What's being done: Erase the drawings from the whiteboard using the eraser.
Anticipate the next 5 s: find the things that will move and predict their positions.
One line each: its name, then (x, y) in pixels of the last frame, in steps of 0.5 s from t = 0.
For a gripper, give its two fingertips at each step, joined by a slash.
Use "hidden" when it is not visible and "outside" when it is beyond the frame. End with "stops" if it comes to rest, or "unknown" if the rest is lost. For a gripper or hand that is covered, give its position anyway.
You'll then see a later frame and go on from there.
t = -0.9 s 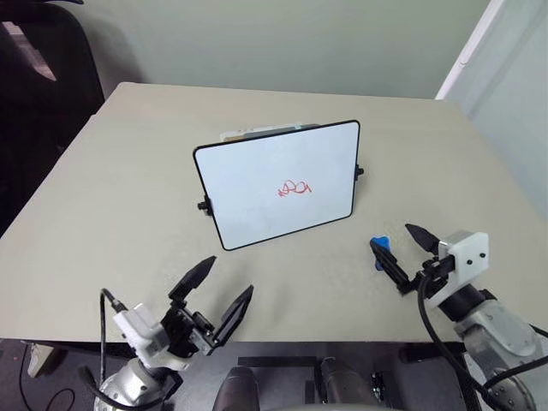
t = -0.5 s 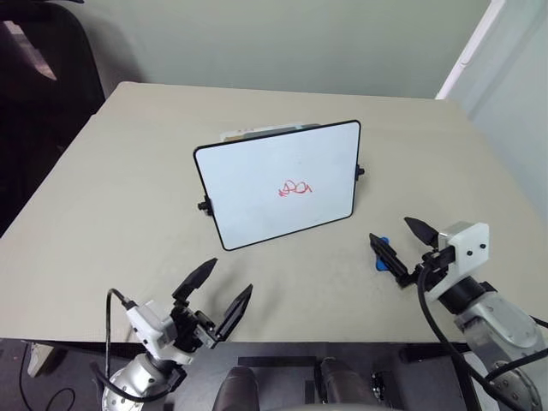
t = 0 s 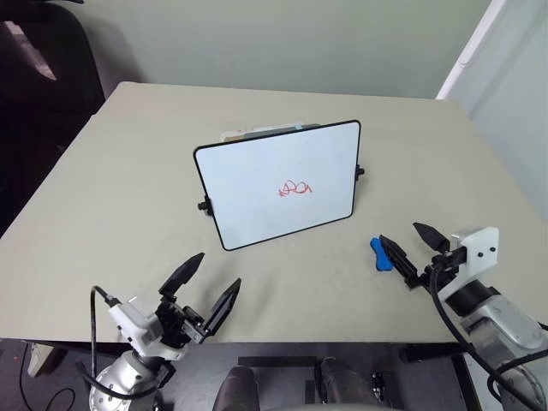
blue bone-shaped eraser: (382, 254) (382, 254) (374, 239) (361, 214) (341, 180) (318, 193) (315, 203) (313, 192) (314, 204) (306, 180) (303, 185)
right gripper: (379, 235)/(413, 223) (380, 243)/(411, 233) (370, 233)/(394, 225) (356, 214)/(375, 207) (337, 187)/(350, 181) (314, 198)/(327, 192) (311, 208)/(323, 202) (309, 198)/(321, 191) (311, 209)/(323, 202) (303, 186)/(315, 179) (299, 191)/(311, 184)

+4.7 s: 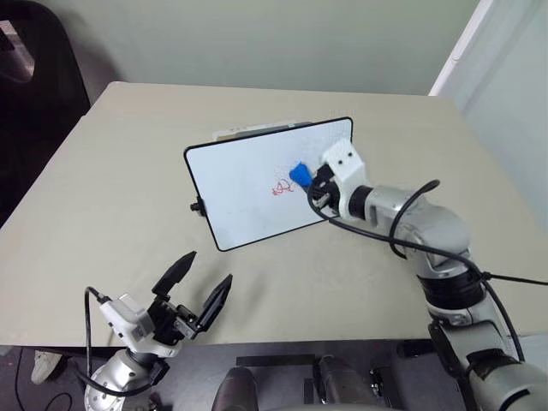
blue bone-shaped eraser: (305, 180) (301, 189) (298, 198) (293, 198) (286, 190) (279, 182) (281, 187) (282, 184) (284, 181) (330, 216) (383, 254)
left gripper: (196, 251)/(232, 274) (196, 252)/(232, 275) (196, 253)/(231, 276) (196, 253)/(231, 277) (197, 253)/(232, 276) (197, 252)/(232, 275) (196, 253)/(231, 276) (197, 254)/(232, 277) (197, 255)/(232, 277) (203, 255)/(237, 278) (210, 258)/(244, 282)
right gripper: (301, 186)/(313, 179) (298, 194)/(310, 187) (295, 202)/(307, 195) (289, 203)/(301, 195) (283, 195)/(295, 187) (277, 187)/(288, 179) (278, 193)/(289, 184) (279, 189)/(290, 181) (281, 186)/(292, 178) (325, 221)/(337, 214) (375, 259)/(390, 252)

